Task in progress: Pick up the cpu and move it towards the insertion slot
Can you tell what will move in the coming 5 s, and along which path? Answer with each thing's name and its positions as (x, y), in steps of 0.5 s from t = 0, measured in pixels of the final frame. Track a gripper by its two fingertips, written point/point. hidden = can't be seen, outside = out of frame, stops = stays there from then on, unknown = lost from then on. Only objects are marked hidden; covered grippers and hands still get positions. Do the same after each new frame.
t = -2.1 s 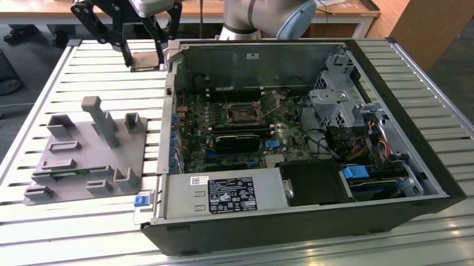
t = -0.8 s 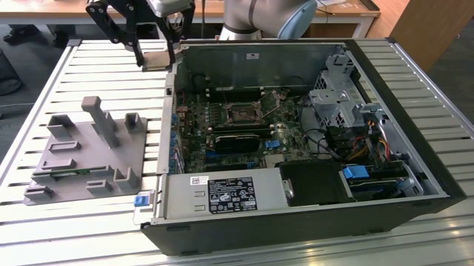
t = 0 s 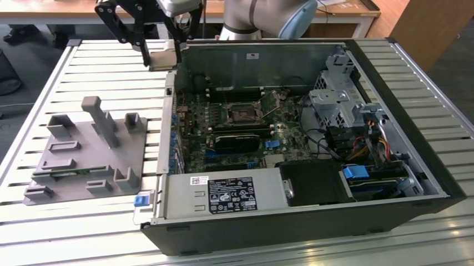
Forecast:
square metal CPU chip: (163, 60) (168, 60) (172, 59) (176, 59) (179, 59) (182, 59) (185, 58) (189, 56) (192, 54) (196, 51) (200, 49)
gripper: (177, 59)/(149, 60) (182, 59)/(155, 60) (186, 58)/(159, 60) (189, 58)/(162, 60) (193, 57)/(166, 59) (196, 57)/(169, 59) (199, 57)/(172, 58) (203, 56)/(177, 57) (206, 53)/(180, 54) (209, 50)/(183, 52) (212, 48)/(187, 49)

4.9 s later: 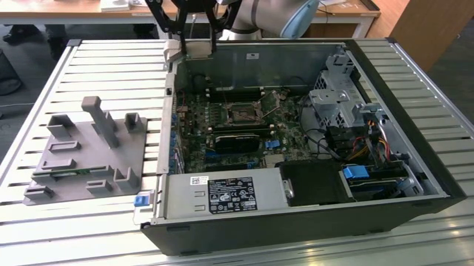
square metal CPU chip: (199, 50) (203, 48) (206, 48) (207, 47) (208, 46) (210, 45) (212, 45) (214, 44) (217, 42) (222, 40) (228, 39)
gripper: (211, 48)/(186, 50) (215, 47)/(190, 48) (218, 46)/(193, 47) (219, 45)/(195, 47) (221, 44)/(196, 46) (222, 44)/(198, 45) (224, 43)/(199, 44) (225, 42)/(201, 44) (228, 40)/(204, 41) (233, 38)/(210, 39) (239, 37)/(216, 38)

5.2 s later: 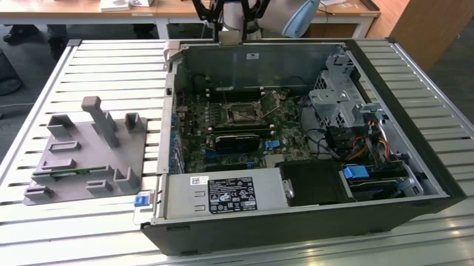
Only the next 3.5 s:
square metal CPU chip: (230, 38) (234, 38) (240, 37) (245, 37) (251, 37) (257, 37) stops
gripper: (241, 37)/(218, 38) (246, 36)/(223, 37) (250, 36)/(227, 37) (255, 36)/(233, 37) (262, 36)/(239, 37) (268, 36)/(246, 37) stops

